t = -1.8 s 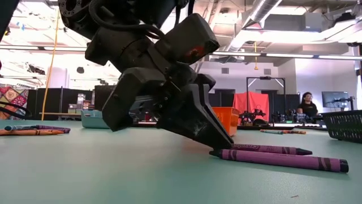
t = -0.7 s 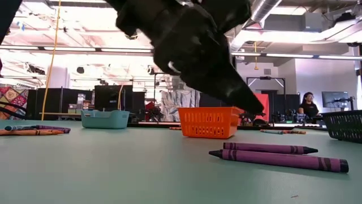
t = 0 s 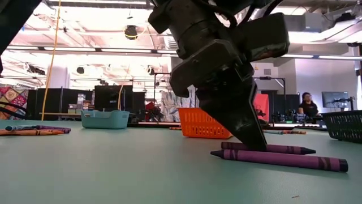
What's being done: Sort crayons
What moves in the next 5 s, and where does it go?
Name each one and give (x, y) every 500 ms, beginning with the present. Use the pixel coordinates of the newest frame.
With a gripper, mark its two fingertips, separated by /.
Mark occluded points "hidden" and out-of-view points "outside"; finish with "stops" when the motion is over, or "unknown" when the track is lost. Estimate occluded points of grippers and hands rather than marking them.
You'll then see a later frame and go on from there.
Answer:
purple crayon: (268, 148) (271, 147) (249, 44) hidden hidden hidden hidden hidden hidden hidden hidden
robot's left gripper: (249, 172)/(248, 174) (268, 150)/(268, 150) (271, 45)/(271, 45) outside outside outside outside outside outside outside outside

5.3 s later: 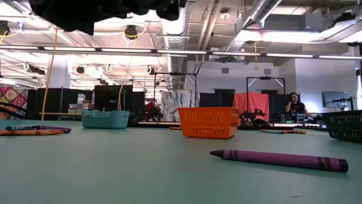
robot's left gripper: outside outside outside outside (207, 24)/(202, 18) (173, 58)/(157, 54) (157, 54)/(134, 49) (151, 48)/(123, 39) (148, 49)/(120, 40) (150, 50)/(123, 42) (151, 51)/(125, 42)
robot's right gripper: outside outside outside outside outside (282, 60)/(282, 60) (349, 81)/(349, 81) outside (361, 92)/outside (326, 27)/(320, 39) (304, 93)/(289, 100)

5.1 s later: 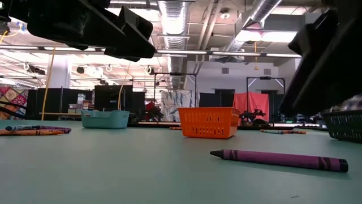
purple crayon: (280, 159) (276, 160) (273, 160) (284, 147) (318, 115) (352, 83) (360, 96) hidden hidden hidden hidden
robot's left gripper: (151, 51)/(125, 42) (151, 50)/(126, 41) (151, 50)/(126, 42) (151, 51)/(125, 42) (151, 52)/(125, 44) (147, 59)/(120, 53) (146, 61)/(119, 56) (144, 66)/(117, 60) (145, 67)/(119, 63) (145, 71)/(120, 68) (142, 78)/(116, 75)
robot's right gripper: (298, 108)/(283, 110) (275, 147)/(272, 141) (290, 197)/(281, 183) (289, 193)/(289, 193) (312, 93)/(312, 93) outside outside outside (314, 77)/(323, 76) (278, 90)/(284, 89) (270, 112)/(276, 110)

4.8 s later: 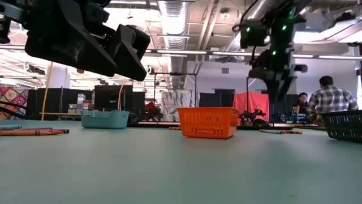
teal crayon: (273, 132) (273, 132) (273, 132) (272, 128) (270, 117) (267, 106) (286, 43) hidden hidden hidden hidden
teal crayon: (274, 132) (274, 132) (274, 132) (273, 128) (271, 117) (269, 107) (292, 47) (272, 88) (258, 131) stops
robot's left gripper: (143, 75)/(117, 72) (135, 84)/(108, 81) (131, 86)/(103, 83) (134, 85)/(107, 82) (133, 85)/(107, 81) (151, 70)/(131, 67) (197, 18)/(192, 11) outside outside outside outside
robot's right gripper: (273, 102)/(279, 100) (275, 125)/(281, 123) (277, 131)/(282, 130) (278, 137)/(281, 137) (280, 136)/(280, 136) (276, 108)/(276, 108) (270, 45)/(270, 45) outside outside outside outside

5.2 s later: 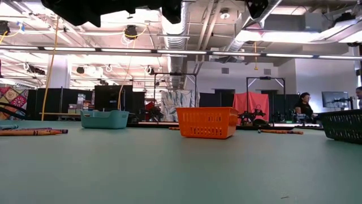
teal crayon: hidden (181, 10) (124, 71) (110, 98) (102, 114) hidden hidden hidden hidden hidden hidden
orange crayon: (291, 132) (291, 132) (291, 132) (291, 132) (291, 132) (291, 132) (291, 132) (291, 132) (291, 132) (291, 131) (292, 125)
robot's left gripper: outside (181, 16)/(181, 16) (126, 73)/(126, 73) (111, 104)/(111, 104) (104, 110)/(102, 112) (143, 78)/(143, 79) (161, 55)/(156, 53) (145, 61)/(137, 58) (139, 63)/(131, 60) stops
robot's right gripper: outside (223, 6)/(221, 13) (232, 30)/(230, 36) (241, 63)/(240, 64) (269, 78)/(271, 77) (282, 101)/(285, 100) (290, 114)/(294, 112) (296, 124)/(300, 123) (298, 133)/(302, 131) (300, 132)/(302, 132) (303, 132)/(303, 132)

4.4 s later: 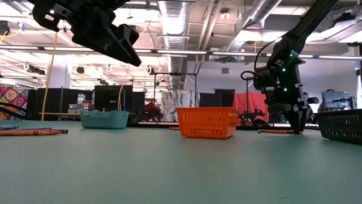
orange crayon: (291, 132) (292, 126) (292, 120) (273, 90) (230, 23) hidden hidden hidden (178, 12) (160, 65) (154, 69)
robot's left gripper: (140, 62)/(131, 60) (140, 62)/(131, 60) (144, 58)/(135, 56) (173, 24)/(170, 21) (185, 5)/outside outside outside outside (184, 6)/(184, 6) (165, 66)/(165, 66) (159, 71)/(159, 71)
robot's right gripper: (299, 133)/(302, 132) (301, 132)/(301, 132) (301, 124)/(301, 124) (279, 93)/(279, 93) (233, 31)/(233, 31) (206, 3)/(206, 3) (184, 3)/(184, 3) (184, 3)/(184, 3) (189, 21)/(190, 24) (206, 50)/(206, 52) (226, 69)/(226, 70)

